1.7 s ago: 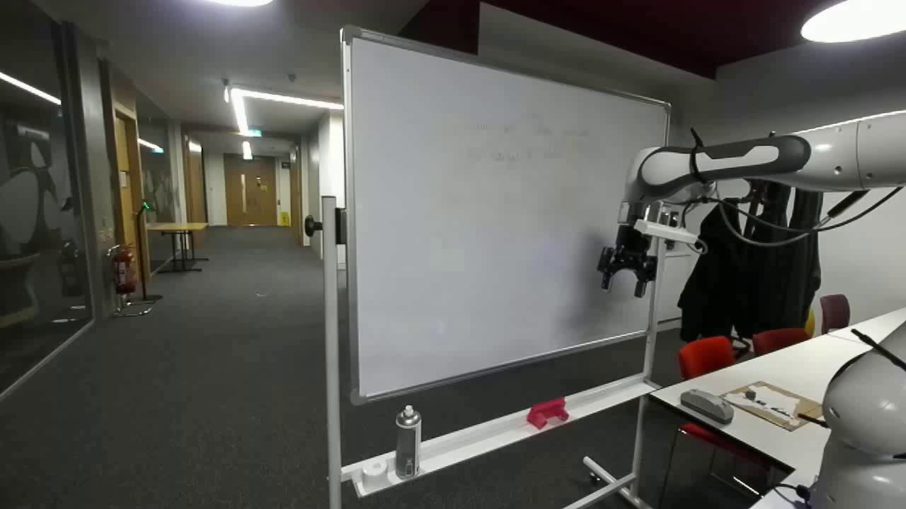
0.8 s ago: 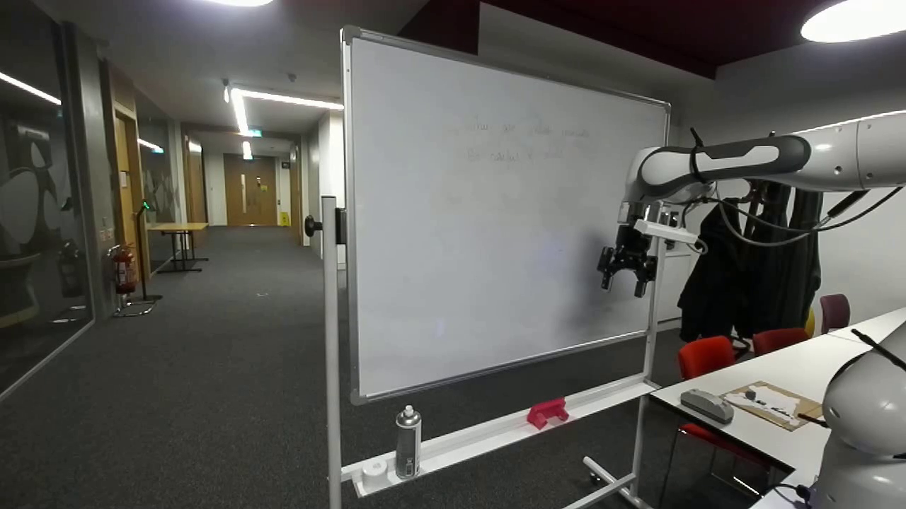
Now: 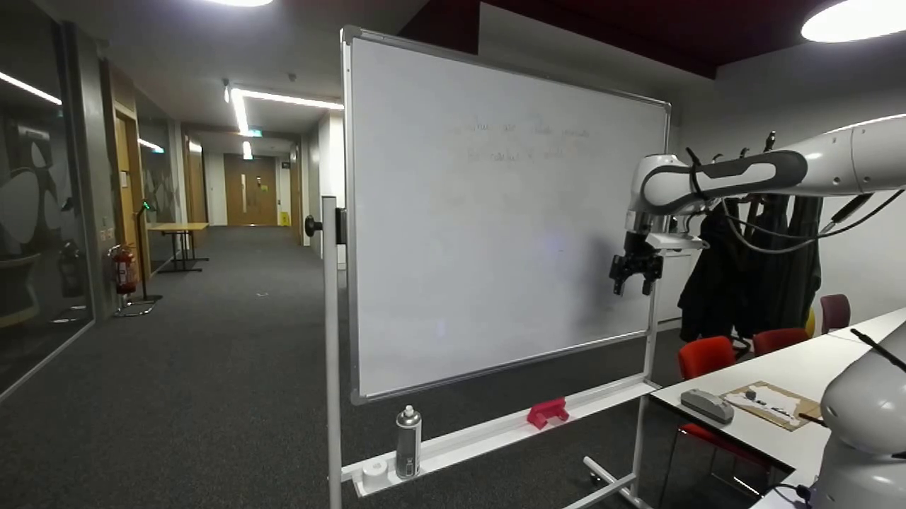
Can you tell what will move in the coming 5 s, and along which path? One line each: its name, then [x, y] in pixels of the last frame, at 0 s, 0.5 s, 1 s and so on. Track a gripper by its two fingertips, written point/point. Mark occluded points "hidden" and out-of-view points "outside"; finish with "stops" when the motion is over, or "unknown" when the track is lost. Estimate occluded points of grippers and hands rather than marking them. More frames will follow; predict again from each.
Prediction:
gripper: [645, 295]/[620, 297] [680, 306]/[656, 306] [709, 313]/[684, 313] [708, 312]/[683, 313] [717, 319]/[699, 326] [719, 339]/[702, 342] [729, 345]/[712, 350] [731, 349]/[714, 356] [727, 352]/[711, 359] [726, 376]/[711, 385] [724, 388]/[710, 397]

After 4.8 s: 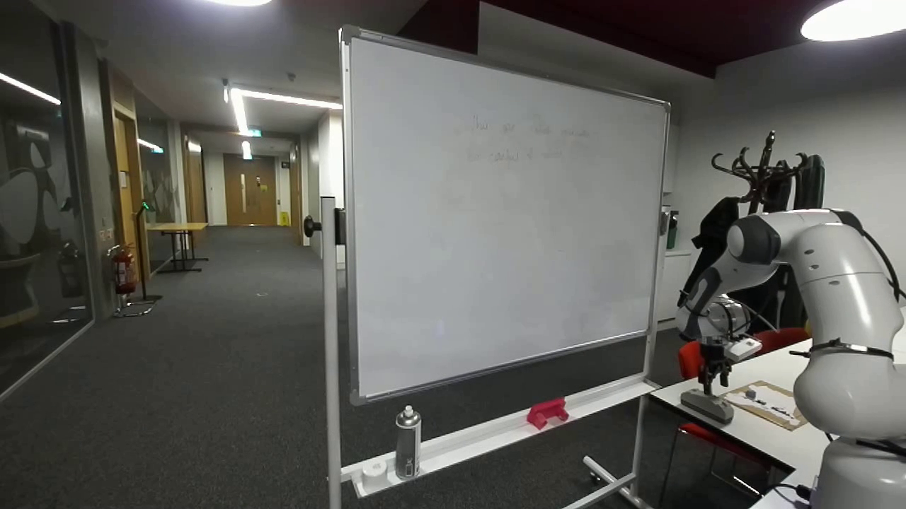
grey whiteboard eraser: [706, 406] [706, 406] [706, 406] [706, 406] [706, 406] [706, 405] [705, 402] [700, 384] [695, 359] [692, 353] [686, 355]
gripper: [726, 386]/[711, 395] [723, 389]/[708, 398] [721, 393]/[709, 403] [719, 394]/[708, 403] [719, 395]/[708, 405] [720, 401]/[710, 410] [718, 403]/[711, 410] [711, 384]/[704, 391] [708, 358]/[701, 365] [705, 351]/[699, 359] [691, 355]/[685, 364]

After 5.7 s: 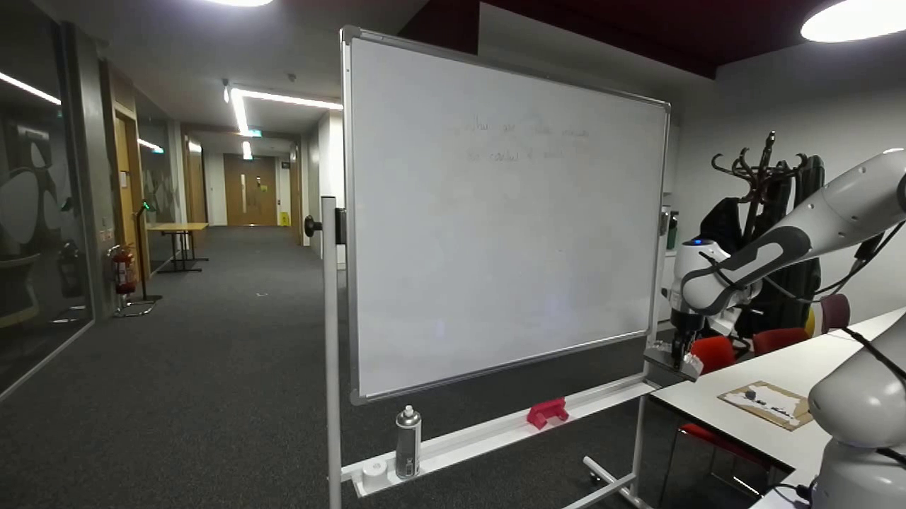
grey whiteboard eraser: [674, 359] [674, 359] [674, 360] [652, 336] [622, 303] [609, 268] [606, 230] [602, 217] [599, 203] [596, 189] [586, 162]
gripper: [684, 359]/[678, 369] [684, 359]/[678, 369] [684, 360]/[678, 369] [663, 348]/[659, 359] [625, 305]/[619, 317] [620, 263]/[612, 274] [616, 232]/[608, 242] [606, 214]/[597, 225] [605, 218]/[596, 229] [605, 191]/[593, 199] [593, 165]/[579, 172]

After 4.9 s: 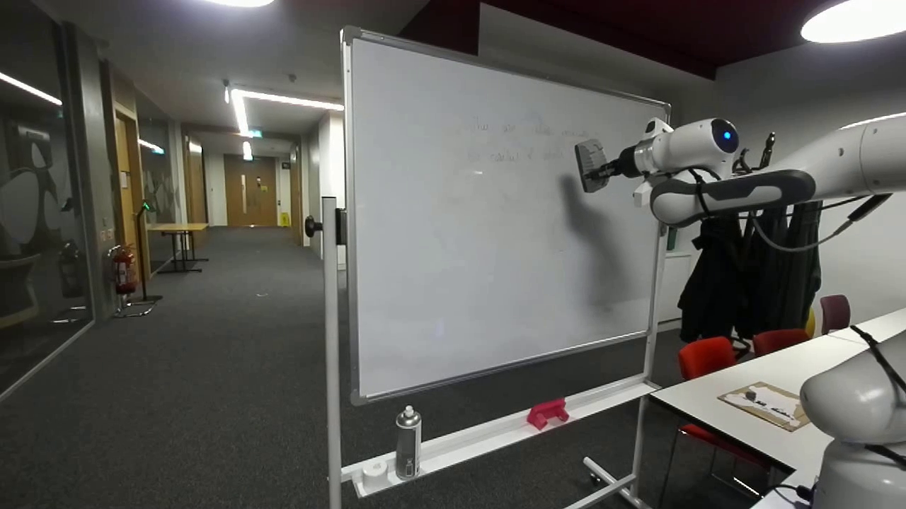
grey whiteboard eraser: [592, 165] [571, 152] [571, 143] [570, 146] [572, 150] [568, 151] [561, 148] [564, 143] [578, 139] [580, 143] [565, 143]
gripper: [599, 169]/[585, 175] [578, 157]/[563, 164] [579, 148]/[564, 155] [578, 150]/[563, 158] [581, 154]/[567, 162] [578, 157]/[564, 166] [570, 152]/[555, 160] [572, 147]/[558, 155] [588, 146]/[573, 151] [590, 149]/[575, 153] [571, 147]/[558, 152]

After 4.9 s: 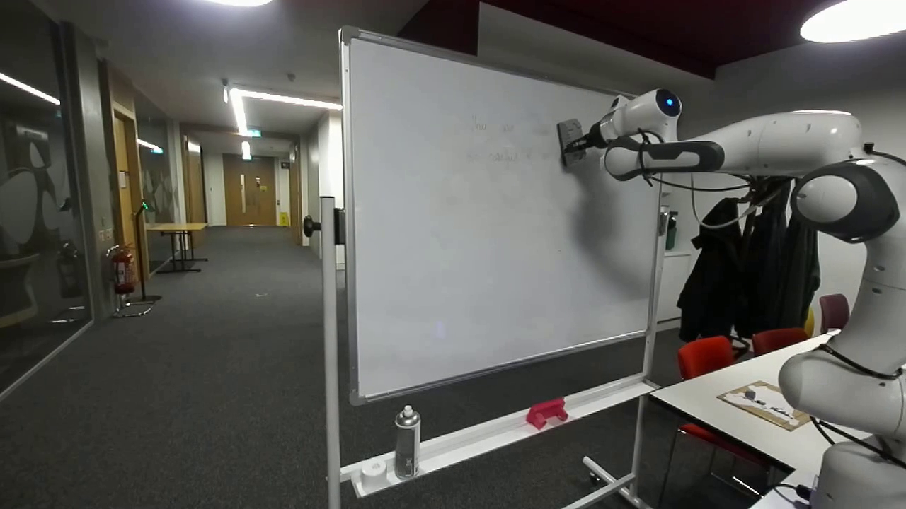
grey whiteboard eraser: [572, 141] [547, 147] [555, 144] [591, 136] [607, 139] [602, 137] [598, 136] [593, 134] [588, 135] [583, 135] [580, 136]
gripper: [580, 147]/[566, 152] [555, 151]/[542, 156] [563, 150]/[551, 153] [599, 142]/[587, 143] [614, 145]/[602, 147] [596, 145]/[584, 148] [585, 142]/[574, 146] [602, 141]/[590, 145] [608, 143]/[596, 146] [598, 141]/[587, 146] [585, 140]/[575, 146]

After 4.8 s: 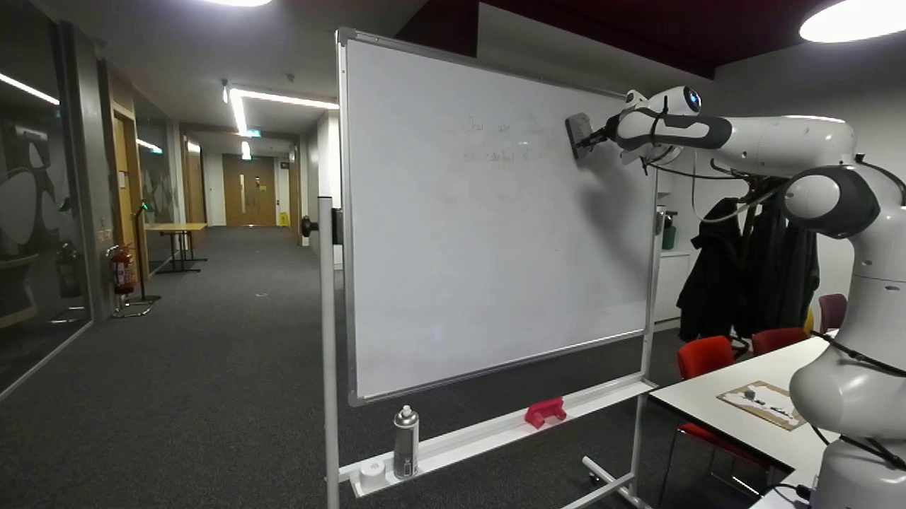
grey whiteboard eraser: [580, 136] [580, 136] [584, 135] [592, 134] [600, 132] [580, 135] [550, 140] [529, 151] [528, 149] [546, 139] [566, 129]
gripper: [588, 140]/[578, 146] [585, 140]/[575, 146] [592, 139]/[581, 144] [604, 138]/[593, 141] [611, 138]/[599, 141] [598, 137]/[587, 143] [561, 141]/[552, 150] [534, 155]/[526, 166] [534, 152]/[526, 164] [555, 139]/[546, 150] [575, 131]/[564, 142]

